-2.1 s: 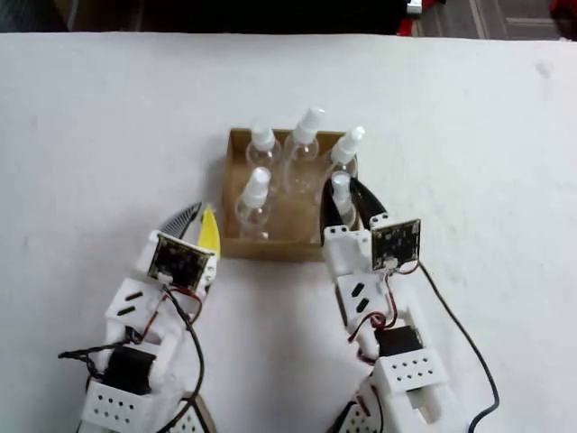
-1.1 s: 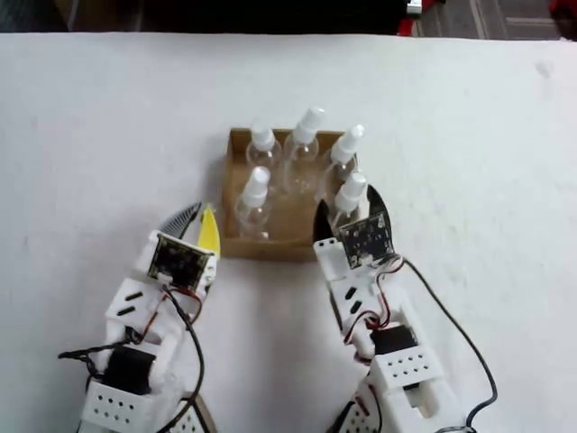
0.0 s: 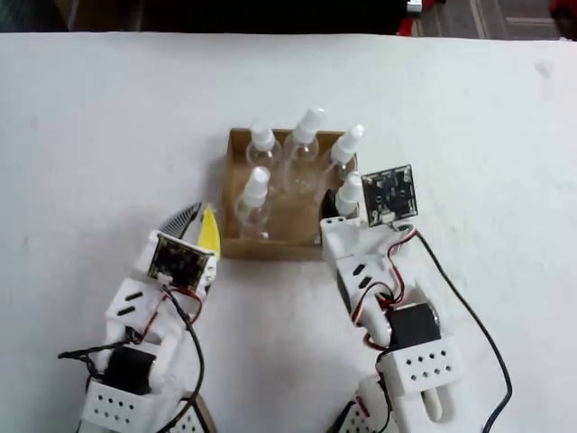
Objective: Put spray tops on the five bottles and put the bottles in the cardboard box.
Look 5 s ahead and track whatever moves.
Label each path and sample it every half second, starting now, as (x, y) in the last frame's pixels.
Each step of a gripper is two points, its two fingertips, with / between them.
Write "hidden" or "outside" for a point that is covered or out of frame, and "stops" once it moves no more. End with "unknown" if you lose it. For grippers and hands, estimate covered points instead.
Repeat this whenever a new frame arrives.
left gripper: (200, 203)/(209, 205) (200, 203)/(209, 205) (183, 199)/(191, 202) (139, 188)/(148, 189) (78, 181)/(91, 185) (54, 234)/(69, 236) outside (62, 354)/(77, 356) (155, 248)/(163, 249) (153, 271)/(160, 272) (151, 300)/(158, 301)
right gripper: (329, 189)/(379, 181) (329, 184)/(383, 178) (367, 181)/(426, 174) (426, 175)/(438, 176) (441, 198)/(451, 198) (472, 304)/(489, 298) outside (452, 368)/(466, 367) (393, 256)/(402, 257) (374, 263)/(382, 264) (371, 295)/(380, 297)

